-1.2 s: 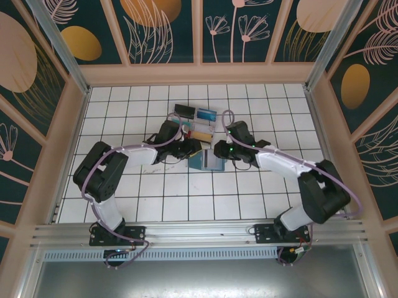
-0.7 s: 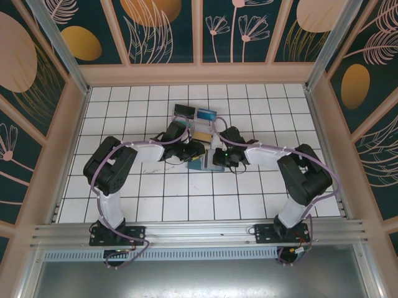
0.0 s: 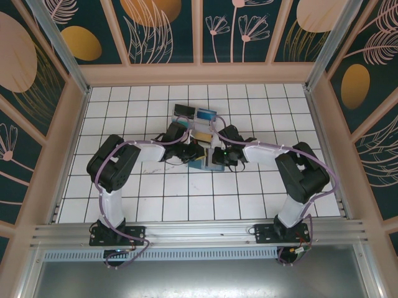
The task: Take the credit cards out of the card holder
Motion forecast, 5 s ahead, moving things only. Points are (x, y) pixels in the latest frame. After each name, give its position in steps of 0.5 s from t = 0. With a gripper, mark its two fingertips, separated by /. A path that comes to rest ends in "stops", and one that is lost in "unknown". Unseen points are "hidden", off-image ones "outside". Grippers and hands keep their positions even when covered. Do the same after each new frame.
white card with black stripe: (211, 158) (202, 150) (195, 138) (199, 114) (198, 111) (199, 111) (200, 114) (201, 117) (200, 118) (201, 124) (202, 127)
robot's left gripper: (205, 155)/(206, 155) (196, 155)/(197, 154) (190, 134)/(190, 134) (192, 114)/(192, 113) (193, 112)/(193, 112) (168, 127)/(179, 115) (155, 142)/(169, 129) (156, 143)/(170, 130) stops
robot's right gripper: (215, 161)/(217, 162) (215, 160)/(218, 161) (216, 134)/(223, 137) (210, 118)/(213, 123) (204, 114)/(204, 116) (205, 104)/(205, 104) (206, 120)/(206, 120) (206, 122)/(206, 122) (205, 119)/(205, 119) (205, 126)/(205, 126) (207, 131)/(208, 127)

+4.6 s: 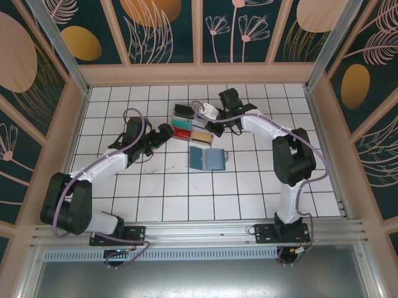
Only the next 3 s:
robot's left gripper: (157, 144)/(171, 132) (157, 145)/(171, 132) (132, 132)/(149, 120) (91, 140)/(113, 129) (95, 141)/(118, 134) (103, 141)/(126, 136) (101, 138)/(123, 133)
robot's right gripper: (206, 127)/(206, 127) (207, 131)/(209, 127) (225, 107)/(238, 99) (276, 123)/(299, 129) (276, 128)/(298, 134) (269, 135)/(290, 138) (269, 135)/(291, 138)

